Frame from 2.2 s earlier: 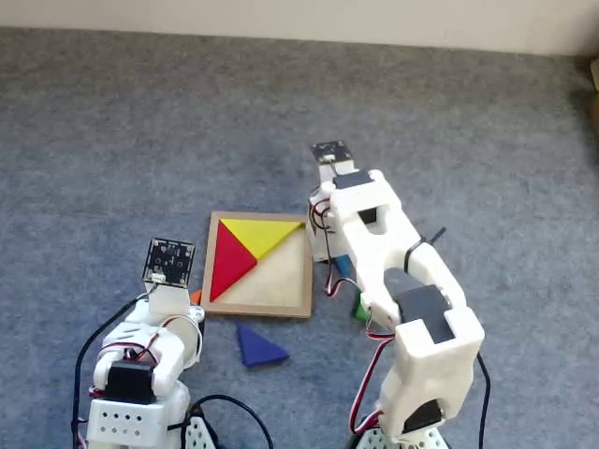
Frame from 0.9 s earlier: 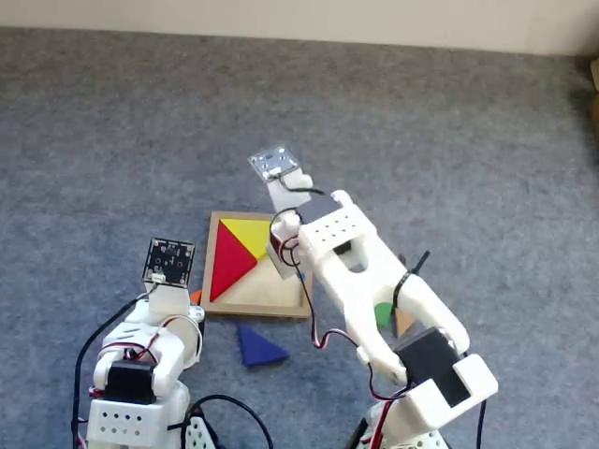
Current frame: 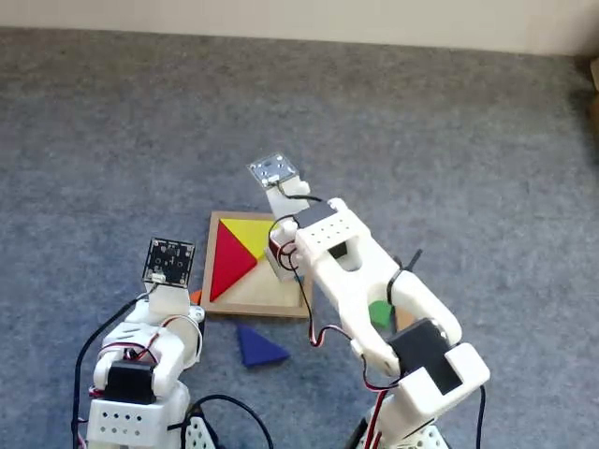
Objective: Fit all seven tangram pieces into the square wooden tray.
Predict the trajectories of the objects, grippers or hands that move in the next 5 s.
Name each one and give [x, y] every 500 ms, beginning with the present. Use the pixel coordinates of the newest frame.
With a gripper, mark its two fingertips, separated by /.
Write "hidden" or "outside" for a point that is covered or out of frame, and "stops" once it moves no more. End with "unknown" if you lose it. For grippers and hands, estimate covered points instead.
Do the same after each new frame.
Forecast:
small light blue triangle: [296, 271] [295, 274] [295, 274] [296, 275] [297, 271] [296, 267] [291, 265] stops
right gripper: [286, 273]/[305, 263] [285, 275]/[304, 265] [285, 275]/[304, 265] [286, 273]/[306, 263] [291, 269]/[310, 260] [293, 270]/[313, 259] [291, 279]/[312, 262] [291, 283]/[312, 264] [295, 280]/[314, 263] [296, 280]/[315, 264] [299, 274]/[318, 261]

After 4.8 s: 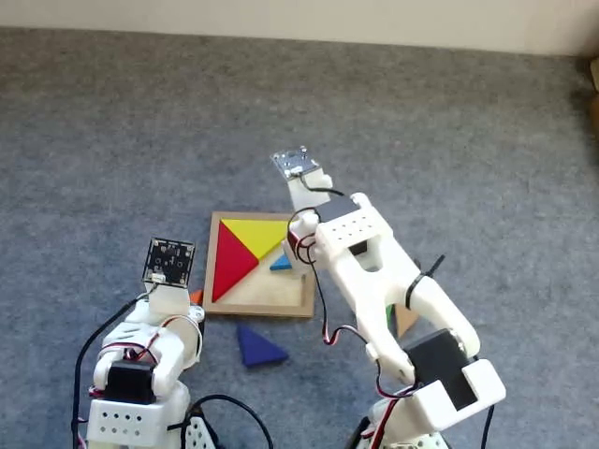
small light blue triangle: [288, 262] [288, 262] [280, 258] [278, 258] [259, 277] [240, 293] [236, 297] stops
right gripper: [299, 274]/[318, 261] [299, 274]/[318, 261] [300, 269]/[317, 259] [292, 268]/[309, 259] [273, 286]/[288, 275] [259, 305]/[274, 293] [280, 286]/[296, 276] [312, 289]/[332, 273] [340, 321]/[365, 294] [358, 339]/[386, 306] [361, 336]/[386, 305]

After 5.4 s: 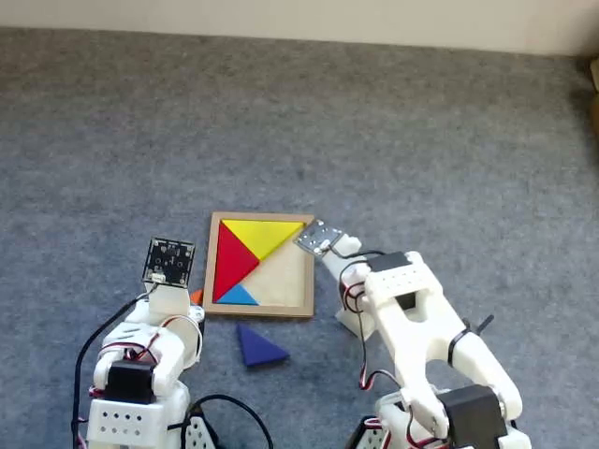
green square: hidden hidden hidden [271, 281] [271, 280] [263, 281] [257, 282] stops
right gripper: [362, 333]/[387, 304] [346, 320]/[369, 295] [294, 301]/[317, 278] [263, 297]/[287, 271] [270, 287]/[294, 265] [265, 289]/[288, 271] [255, 297]/[278, 277] [292, 288]/[316, 272] [342, 299]/[371, 286] [371, 334]/[406, 318] [376, 332]/[412, 321]

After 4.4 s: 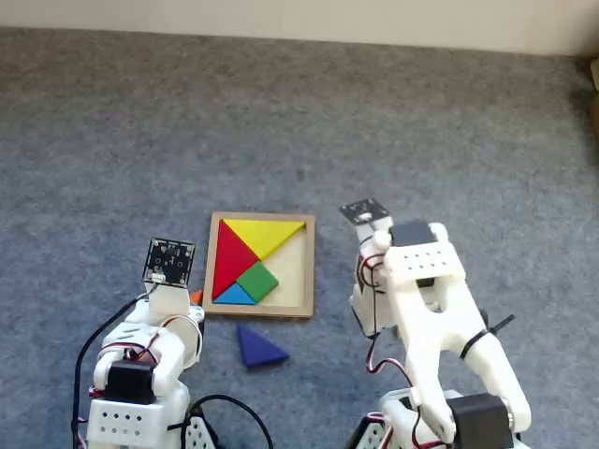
small tan triangle: [403, 317] [403, 317] hidden [392, 324] [393, 322] [395, 319] hidden hidden hidden [398, 319] [398, 319]
right gripper: [370, 335]/[404, 317] [375, 333]/[411, 320] [378, 331]/[410, 321] [374, 320]/[409, 313] [373, 321]/[410, 314] [373, 324]/[412, 318] [372, 330]/[412, 324] [372, 328]/[411, 325] [372, 322]/[411, 323] [373, 315]/[412, 316] [373, 321]/[412, 314]

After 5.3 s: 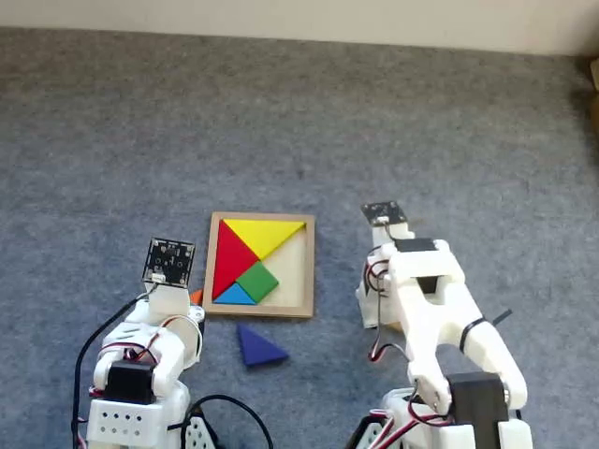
small tan triangle: [398, 319] [395, 321] [375, 301] hidden hidden hidden [274, 262] stops
right gripper: [373, 326]/[412, 315] [375, 324]/[405, 315] [357, 303]/[382, 298] [299, 274]/[323, 273] [267, 276]/[289, 274] [264, 269]/[288, 268] [262, 262]/[286, 262] [263, 259]/[288, 259] [266, 260]/[292, 258] [269, 260]/[296, 257] [341, 281]/[366, 279]

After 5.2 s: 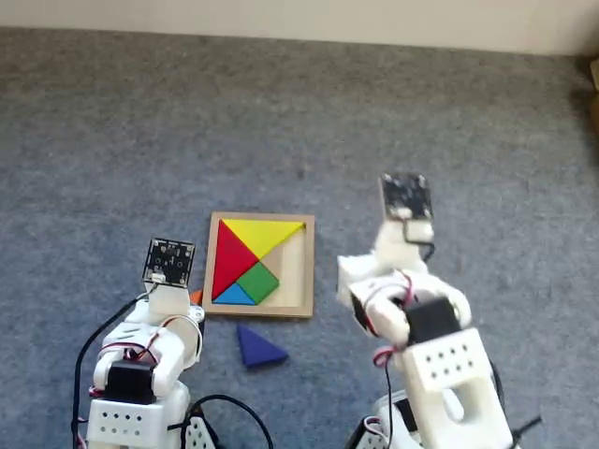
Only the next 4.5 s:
left gripper: [172, 329]/[163, 328] [172, 329]/[163, 328] [172, 329]/[163, 328] [172, 329]/[162, 328] [151, 320]/[142, 320] [122, 303]/[111, 302] [130, 315]/[117, 311] [172, 335]/[135, 315] [180, 330]/[146, 312] [177, 319]/[154, 308]
right gripper: [371, 290]/[394, 287] [389, 315]/[406, 315] [397, 322]/[410, 323] [401, 324]/[412, 326] stops

